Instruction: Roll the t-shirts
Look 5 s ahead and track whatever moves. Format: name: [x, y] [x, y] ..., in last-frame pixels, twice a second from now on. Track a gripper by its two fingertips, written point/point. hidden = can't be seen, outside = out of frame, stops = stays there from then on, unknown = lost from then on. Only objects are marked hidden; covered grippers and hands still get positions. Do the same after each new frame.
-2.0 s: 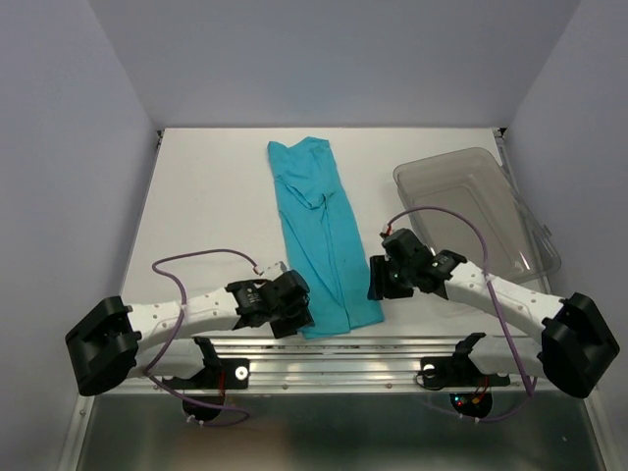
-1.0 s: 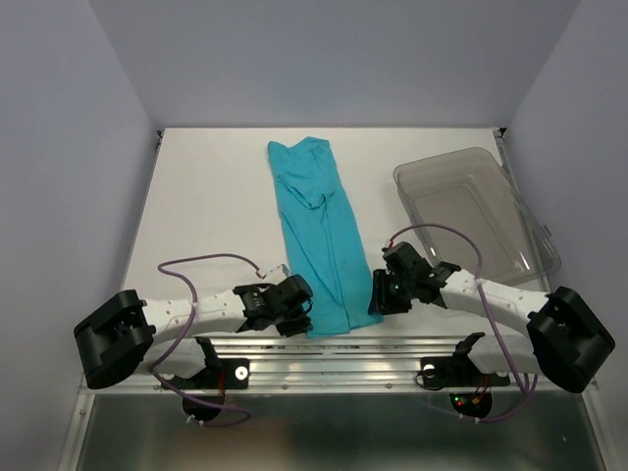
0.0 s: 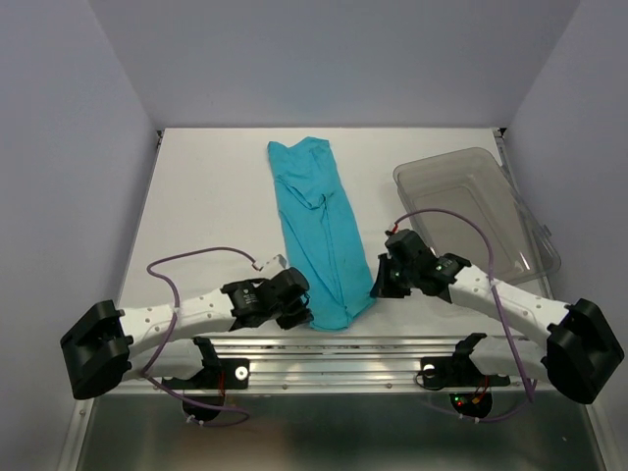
turquoise t-shirt: [321, 234] [320, 227] [319, 222] stops
robot's left gripper: [311, 316]/[311, 316] [305, 304]/[305, 304] [302, 292]/[302, 292] [294, 286]/[304, 278] [287, 270]/[298, 262] [282, 280]/[293, 272] [278, 282]/[289, 274] [288, 287]/[295, 283] [295, 289]/[301, 286] [288, 302]/[301, 295] [296, 297]/[296, 297]
robot's right gripper: [372, 294]/[372, 294] [369, 275]/[369, 275] [365, 270]/[365, 270] [355, 262]/[370, 261] [349, 271]/[359, 271] [331, 300]/[339, 298] [323, 287]/[327, 286] [319, 261]/[322, 261] [351, 259]/[363, 259] [365, 274]/[381, 274] [369, 282]/[370, 282]

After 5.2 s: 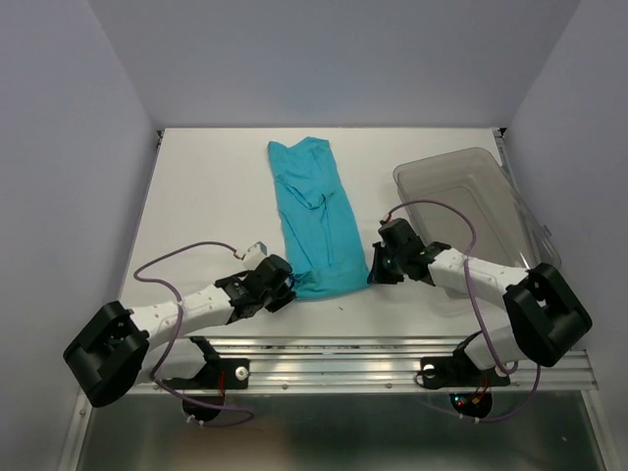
robot's left gripper: [293, 295]/[293, 295] [292, 293]/[292, 293] [289, 289]/[291, 288] [302, 278]/[302, 278] [300, 279]/[300, 279] [322, 266]/[322, 266] [320, 276]/[320, 276] [312, 265]/[312, 265] [281, 301]/[291, 294] [291, 299]/[296, 296] [293, 298]/[293, 298]
robot's right gripper: [370, 279]/[370, 279] [367, 274]/[367, 274] [366, 279]/[377, 279] [360, 269]/[361, 269] [364, 270]/[365, 270] [353, 259]/[355, 259] [356, 263]/[358, 263] [363, 263]/[366, 263] [363, 274]/[378, 274] [364, 281]/[379, 283] [362, 281]/[371, 283]

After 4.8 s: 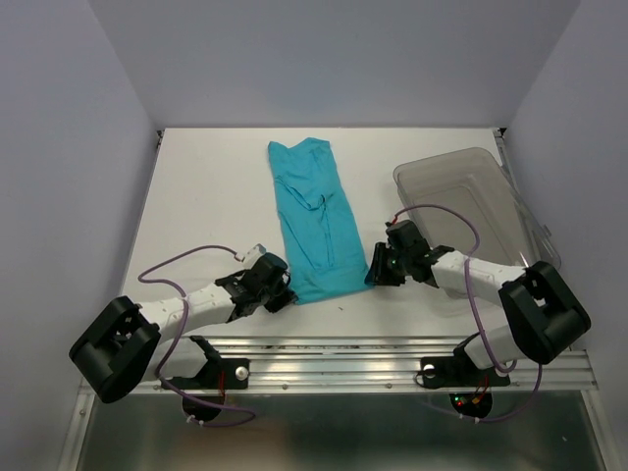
robot's left gripper: [295, 297]/[295, 297] [290, 300]/[292, 298] [288, 304]/[293, 300] [292, 303]/[292, 303] [292, 303]/[292, 303] [292, 303]/[292, 303] [292, 303]/[292, 303] [295, 295]/[295, 295] [292, 287]/[292, 287] [289, 279]/[289, 279] [287, 264]/[287, 264]
robot's right gripper: [364, 281]/[371, 282] [363, 282]/[372, 284] [363, 282]/[372, 284] [363, 285]/[369, 286] [360, 284]/[369, 285] [365, 284]/[375, 286] [364, 286]/[368, 287] [371, 285]/[371, 285] [369, 273]/[369, 273] [365, 261]/[365, 261] [363, 252]/[363, 252]

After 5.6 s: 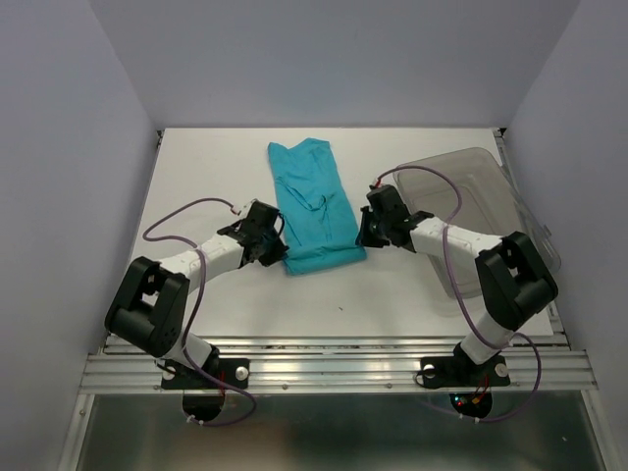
turquoise t-shirt: [315, 207] [315, 206] [315, 206] [315, 206] [315, 206] [315, 206] [315, 206] [315, 214] [315, 226] stops
robot's left gripper: [285, 255]/[285, 255] [276, 239]/[292, 230] [297, 254]/[297, 254] [298, 241]/[298, 241] [305, 234]/[305, 234] [315, 254]/[315, 254] [300, 237]/[300, 237] [303, 246]/[303, 246] [285, 262]/[286, 262] [270, 274]/[290, 267] [276, 279]/[292, 273]
robot's right gripper: [359, 241]/[359, 241] [353, 228]/[372, 230] [355, 248]/[356, 248] [346, 236]/[347, 236] [344, 224]/[345, 224] [346, 236]/[347, 236] [348, 227]/[349, 227] [345, 239]/[346, 239] [350, 261]/[352, 261] [352, 256]/[356, 256] [353, 256]/[358, 256]

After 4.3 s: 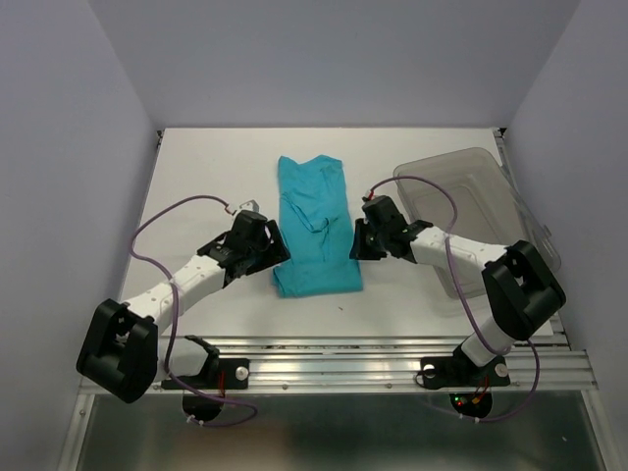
robot's left gripper: [266, 263]/[289, 254] [274, 278]/[291, 272] [283, 277]/[288, 275] [298, 275]/[298, 275] [309, 280]/[309, 280] [287, 274]/[291, 273] [286, 265]/[286, 265] [290, 274]/[290, 274] [289, 275]/[289, 275] [281, 267]/[281, 267] [278, 293]/[290, 288]
robot's right gripper: [351, 255]/[355, 256] [353, 256]/[358, 256] [354, 257]/[359, 257] [354, 257]/[359, 257] [354, 256]/[359, 256] [355, 256]/[360, 256] [355, 256]/[360, 256] [356, 258]/[362, 258] [358, 260]/[360, 260] [363, 256]/[371, 256] [362, 275]/[380, 278]

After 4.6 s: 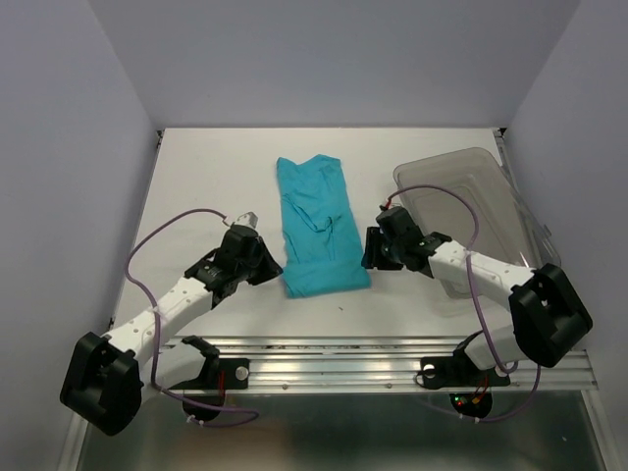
turquoise t-shirt: [320, 229] [320, 229] [320, 229] [320, 229] [320, 229] [320, 227] [320, 226] [319, 222] [318, 219] [317, 216] [317, 213]
robot's left gripper: [280, 270]/[281, 270] [281, 294]/[293, 289] [287, 296]/[295, 292] [285, 294]/[293, 289] [290, 291]/[290, 291] [290, 286]/[290, 286] [291, 282]/[291, 282] [294, 274]/[294, 274] [291, 267]/[291, 267] [287, 254]/[287, 254] [287, 246]/[287, 246]
robot's right gripper: [362, 263]/[377, 263] [360, 277]/[378, 279] [359, 279]/[372, 281] [363, 283]/[373, 285] [367, 285]/[368, 285] [367, 274]/[367, 274] [367, 274]/[367, 274] [366, 263]/[366, 263] [361, 249]/[361, 249] [359, 240]/[359, 240] [358, 231]/[358, 231]

